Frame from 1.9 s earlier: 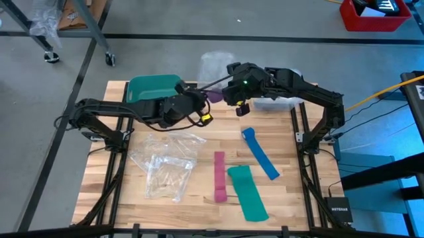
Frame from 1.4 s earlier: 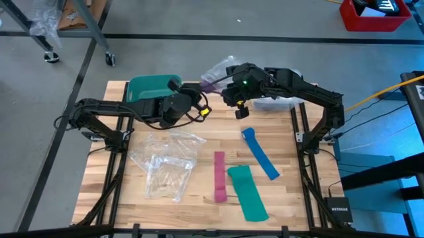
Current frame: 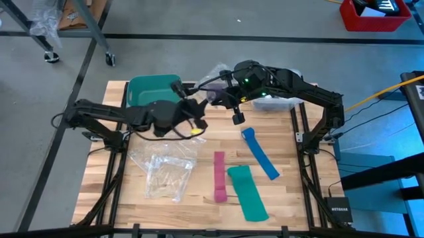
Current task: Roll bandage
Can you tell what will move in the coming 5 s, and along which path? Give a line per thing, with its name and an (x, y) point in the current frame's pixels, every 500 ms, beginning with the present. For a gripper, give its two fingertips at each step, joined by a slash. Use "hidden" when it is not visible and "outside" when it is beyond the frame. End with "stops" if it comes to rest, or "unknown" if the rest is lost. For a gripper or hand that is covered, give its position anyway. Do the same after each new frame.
clear plastic bag: (214, 84) (208, 97) (206, 112) (207, 119) (207, 118) (206, 119) (198, 117) (192, 113) (192, 113) (196, 114) (204, 115)
rolled purple bandage: (213, 93) (207, 100) (203, 113) (202, 122) (201, 119) (199, 121) (192, 119) (187, 116) (189, 117) (195, 117) (204, 118)
robot's left gripper: (205, 86)/(210, 95) (196, 92)/(201, 102) (196, 109)/(199, 119) (195, 106)/(198, 116) (195, 107)/(197, 115) (195, 112)/(195, 112) (185, 106)/(185, 106) (179, 103)/(179, 103) stops
robot's right gripper: (212, 103)/(212, 103) (212, 104)/(212, 104) (213, 107)/(213, 107) (216, 111)/(216, 111) (216, 113)/(216, 113) (214, 111)/(214, 110) (214, 110)/(211, 102) (217, 113)/(214, 104) (215, 111)/(213, 104) (213, 107)/(212, 105) (215, 103)/(215, 103)

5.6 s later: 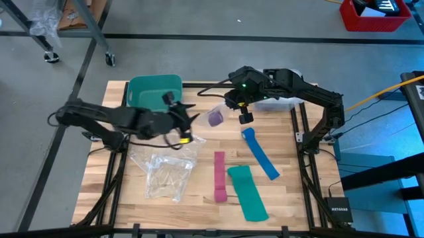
clear plastic bag: (214, 116) (217, 116) (223, 120) (236, 131) (232, 136) (216, 128) (212, 128) (213, 127) (218, 128) (225, 127) (237, 124)
rolled purple bandage: (215, 118) (218, 117) (224, 122) (235, 136) (229, 142) (215, 132) hidden hidden hidden (226, 128) (241, 125)
robot's left gripper: (195, 105)/(198, 113) (217, 101)/(221, 108) (217, 101)/(221, 108) (208, 101)/(212, 108) (210, 106)/(213, 113) (225, 111)/(227, 118) (228, 115)/(230, 122) (227, 115)/(229, 120) (227, 117)/(228, 119) stops
robot's right gripper: (226, 103)/(226, 103) (226, 105)/(226, 105) (227, 109)/(227, 109) (250, 111)/(250, 111) (241, 121)/(241, 121) (227, 119)/(227, 119) (227, 118)/(227, 118) (227, 118)/(227, 118) (227, 121)/(227, 121) (231, 120)/(231, 120) (241, 115)/(241, 115)

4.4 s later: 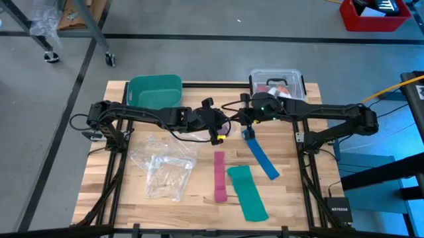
clear plastic bag: (222, 128) (234, 125) (242, 124) (244, 124) (246, 122) (244, 122) (236, 119) (215, 104) (193, 89) (171, 83) (148, 83)
rolled purple bandage: (223, 130) (238, 125) (247, 125) (249, 125) (252, 123) (247, 122) (235, 120) (214, 108) (192, 95) hidden hidden
robot's left gripper: (227, 118)/(227, 119) (226, 117)/(226, 117) (226, 117)/(226, 118) (226, 118)/(226, 118) (226, 117)/(226, 118) (231, 114)/(233, 122) (233, 115)/(234, 118) (230, 113)/(230, 113) (201, 92)/(201, 92) (156, 82)/(156, 82) (136, 82)/(136, 82)
robot's right gripper: (229, 120)/(229, 120) (240, 116)/(240, 116) (246, 113)/(246, 113) (250, 114)/(250, 114) (253, 111)/(253, 110) (252, 111)/(252, 111) (248, 110)/(248, 110) (244, 108)/(243, 105) (242, 109)/(241, 101) stops

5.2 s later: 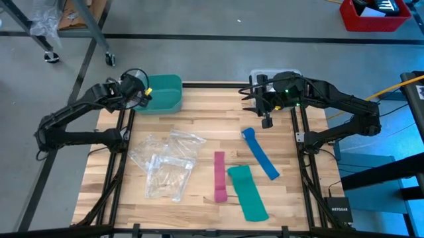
clear plastic bag: (138, 83) (138, 84) (137, 86) (139, 89) (146, 92) (153, 96) stops
robot's left gripper: (134, 87)/(134, 87) (139, 92)/(139, 92) (133, 91)/(133, 91) (126, 89)/(133, 91) (126, 75)/(134, 78) (123, 102)/(127, 107) (141, 109)/(143, 115) (156, 113)/(156, 119) (162, 118)/(162, 124) (164, 118)/(164, 124) (165, 117)/(165, 122)
robot's right gripper: (243, 109)/(242, 100) (243, 109)/(242, 100) (243, 109)/(242, 100) (243, 109)/(242, 100) (242, 96)/(243, 87) (257, 97)/(258, 89) (247, 116)/(249, 108) (247, 126)/(248, 119) (248, 129)/(249, 123) (252, 129)/(254, 124) (254, 129)/(256, 123)

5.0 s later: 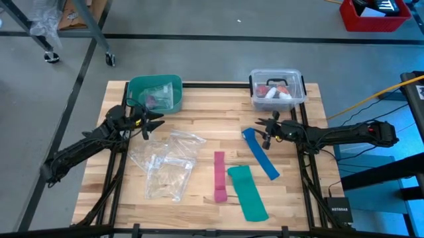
robot's left gripper: (165, 117)/(165, 122) (165, 118)/(165, 124) (164, 128)/(162, 135) (164, 131)/(162, 138) stops
robot's right gripper: (254, 129)/(256, 123) (254, 129)/(256, 123) (257, 125)/(259, 119) (262, 120)/(265, 114) stops

